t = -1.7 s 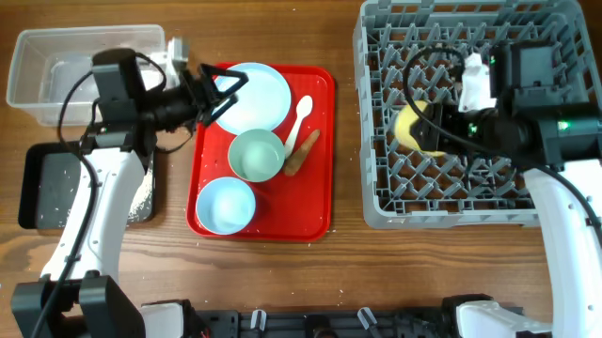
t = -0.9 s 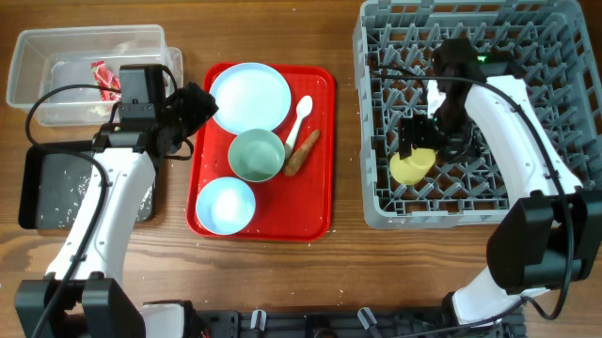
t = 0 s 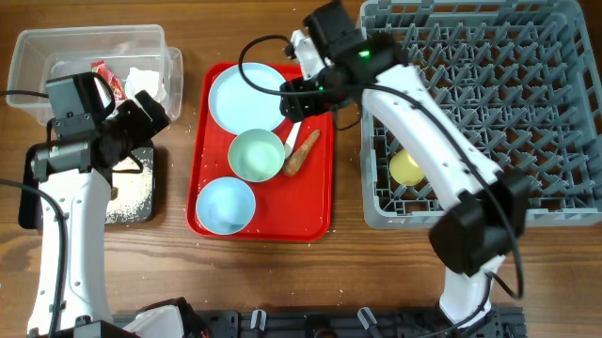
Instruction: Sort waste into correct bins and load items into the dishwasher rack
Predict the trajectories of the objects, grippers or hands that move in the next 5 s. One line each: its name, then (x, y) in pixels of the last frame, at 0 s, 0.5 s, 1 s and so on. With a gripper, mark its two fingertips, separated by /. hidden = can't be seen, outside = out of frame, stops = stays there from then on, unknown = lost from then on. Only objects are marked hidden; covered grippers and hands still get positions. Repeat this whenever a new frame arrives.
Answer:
green bowl: (256, 155) (256, 155) (256, 155) (257, 151) (259, 146) hidden (436, 8) (441, 16) (432, 14) (437, 12) (408, 21)
robot's right gripper: (282, 111)/(308, 102) (272, 133)/(289, 127) (273, 134)/(288, 129) (282, 142)/(282, 142) (322, 72)/(322, 72) outside outside outside outside (443, 1)/(443, 1) (406, 26)/(414, 17)

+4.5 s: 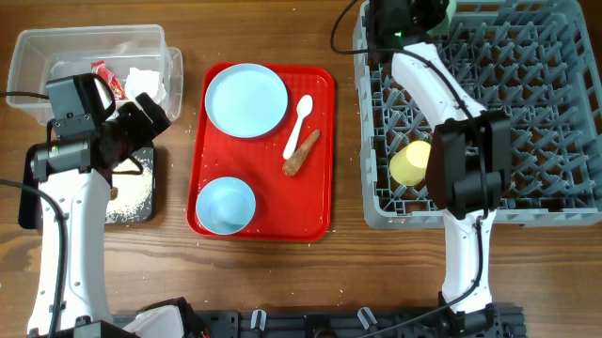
green bowl: (437, 12) (408, 21) (399, 23) (397, 23) (397, 23) hidden hidden (397, 23) stops
light blue bowl: (226, 205) (226, 205) (226, 205) (226, 205) (226, 205) hidden hidden (444, 42) (427, 54) (404, 86) (398, 91)
robot's right gripper: (443, 1)/(443, 1) (406, 26)/(414, 17) (375, 32)/(408, 3) (253, 143)/(273, 136) (253, 188)/(258, 186) (288, 130)/(288, 130) (476, 32)/(477, 32) (459, 35)/(460, 35) (432, 37)/(432, 36) (396, 44)/(406, 35) (322, 46)/(355, 34)

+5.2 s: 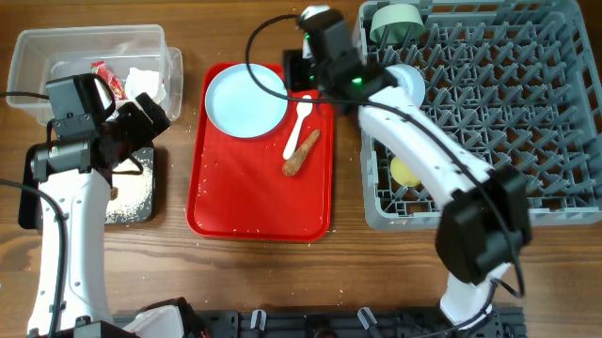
light blue plate: (246, 100) (246, 100) (245, 116) (340, 52) (408, 32) (457, 37) (490, 33) (497, 42) (497, 45) (496, 61) (497, 71)
robot's right gripper: (280, 67)/(304, 64) (281, 114)/(290, 114) (286, 117)/(286, 117) (370, 34)/(371, 34) (472, 36)/(472, 36) (511, 31)/(512, 31) (558, 5)/(559, 5) (563, 26)/(564, 26) (544, 28)/(546, 27) (486, 33)/(530, 32) outside/(544, 4)

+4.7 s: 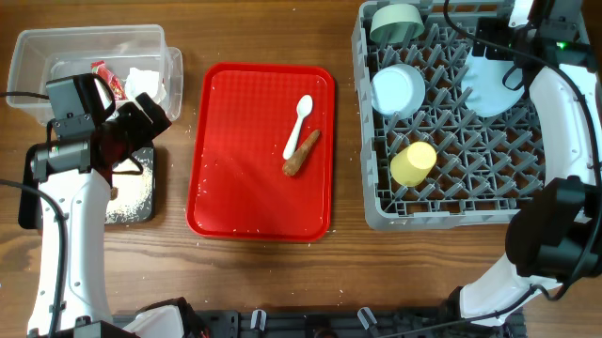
white plastic spoon: (298, 126) (298, 126) (298, 126) (297, 124) (296, 122) (341, 94) (436, 70) (468, 99) (464, 103) (459, 108) (456, 111)
brownish carrot: (301, 154) (301, 154) (301, 154) (307, 156) (317, 159) stops
robot's right gripper: (482, 31)/(534, 31) (434, 17)/(481, 22) (277, 85)/(306, 84) (298, 116)/(312, 117) (300, 113)/(301, 113) (294, 99)/(295, 99) (463, 59)/(464, 59) (458, 78)/(476, 76) (434, 66)/(456, 68) (432, 71)/(453, 73) (427, 70)/(451, 72)

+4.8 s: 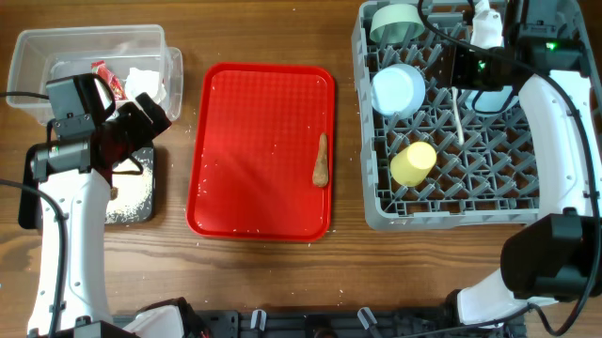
brownish carrot: (321, 161) (321, 161) (321, 161) (321, 161) (321, 161) (305, 158) (299, 157) (298, 158) (287, 155) (138, 150) (98, 179)
robot's left gripper: (123, 140)/(162, 112) (123, 140)/(162, 112) (157, 138)/(194, 115) (267, 159)/(307, 163) (285, 156)/(324, 163) (280, 157)/(317, 164) (254, 141)/(295, 145) (284, 160)/(314, 168) (288, 168)/(291, 169) (125, 133)/(129, 129) (102, 189)/(104, 180)
robot's right gripper: (432, 69)/(454, 71) (368, 77)/(398, 72) (377, 85)/(425, 75) (383, 86)/(432, 75) stops

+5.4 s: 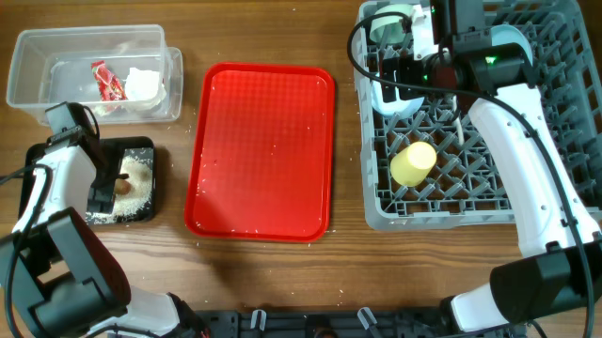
robot's left gripper: (102, 204)/(113, 162) (97, 197)/(106, 153) (97, 197)/(107, 153) (97, 197)/(107, 152) (97, 197)/(107, 152) (97, 197)/(107, 152) (97, 197)/(107, 152) (105, 176)/(121, 129) (113, 174)/(153, 152) (141, 181)/(188, 171) (142, 184)/(189, 174)
robot's right gripper: (382, 79)/(432, 68) (413, 68)/(476, 54) (413, 67)/(476, 53) (421, 127)/(481, 113) (401, 183)/(450, 165) stops

